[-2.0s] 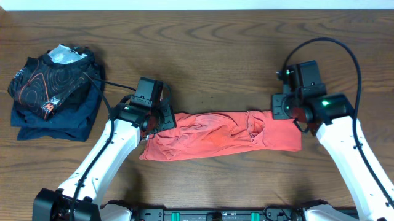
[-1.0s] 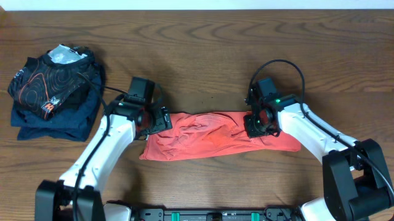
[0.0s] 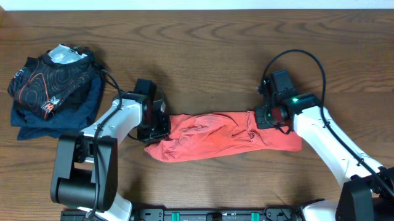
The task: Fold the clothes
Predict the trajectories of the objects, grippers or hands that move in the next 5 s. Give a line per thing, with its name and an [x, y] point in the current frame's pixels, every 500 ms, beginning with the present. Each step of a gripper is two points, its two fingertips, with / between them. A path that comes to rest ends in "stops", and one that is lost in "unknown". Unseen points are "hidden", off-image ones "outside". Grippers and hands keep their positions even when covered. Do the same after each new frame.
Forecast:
red t-shirt: [222, 135] [205, 130] [204, 127] [215, 127] [225, 128] [228, 129] stops
robot's left gripper: [166, 138]/[167, 138] [144, 121]/[145, 121] [147, 109]/[148, 109] [186, 106]/[187, 106] [225, 113]/[226, 114] [234, 115]/[237, 116] [245, 124]/[248, 126] [243, 121]/[253, 126] [192, 88]/[204, 90] [195, 110]/[206, 111] [193, 134]/[203, 135]
robot's right gripper: [259, 119]/[267, 118] [277, 116]/[283, 116] [264, 125]/[270, 125] [260, 124]/[266, 123] [260, 124]/[266, 123] [260, 125]/[266, 124] [260, 125]/[267, 124] [261, 128]/[266, 127] [267, 94]/[278, 93] [234, 126]/[243, 124] [244, 135]/[254, 133]

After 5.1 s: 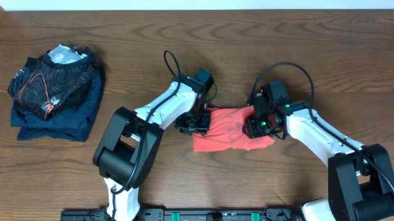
red t-shirt: [231, 128] [235, 123] [234, 123] [224, 125] [226, 117] [226, 117] [227, 118] [227, 120] [177, 77] [95, 66] [57, 72]
robot's left gripper: [193, 135]/[203, 136] [192, 111]/[206, 111] [194, 106]/[208, 107] [186, 129]/[197, 130] [183, 135]/[194, 135] [189, 82]/[211, 84] [205, 92]/[223, 94] [228, 102]/[229, 102] [171, 58]/[172, 57] [81, 49]/[82, 48] [30, 62]/[31, 61]
robot's right gripper: [245, 128]/[256, 126] [259, 109]/[273, 106] [236, 127]/[247, 124] [243, 137]/[254, 136] [258, 118]/[272, 118] [260, 123]/[277, 123] stops

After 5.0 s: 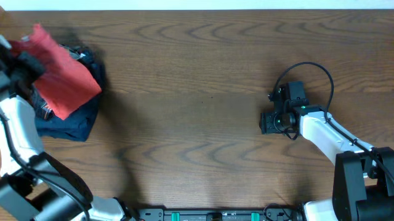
red t-shirt: [57, 72] [51, 80] [49, 82] stops
robot's left gripper: [30, 62]/[31, 61] [6, 81]/[27, 60] [39, 40]/[67, 28] [142, 77]/[170, 79] [115, 85]/[151, 90] [100, 95]/[141, 102] stops
robot's right gripper: [261, 125]/[278, 125] [261, 126]/[279, 126] [255, 117]/[281, 116] [261, 97]/[288, 98] [291, 87]/[327, 89] [302, 121]/[340, 124] [298, 145]/[335, 148] [301, 136]/[340, 137] [292, 121]/[328, 119] [285, 124]/[319, 121] [285, 124]/[319, 121]

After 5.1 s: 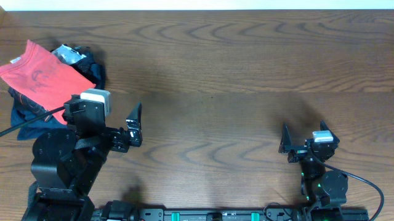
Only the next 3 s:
robot's left gripper: [100, 96]/[141, 103] [95, 117]/[135, 120] [111, 133]/[143, 134] [109, 124]/[142, 125] stops

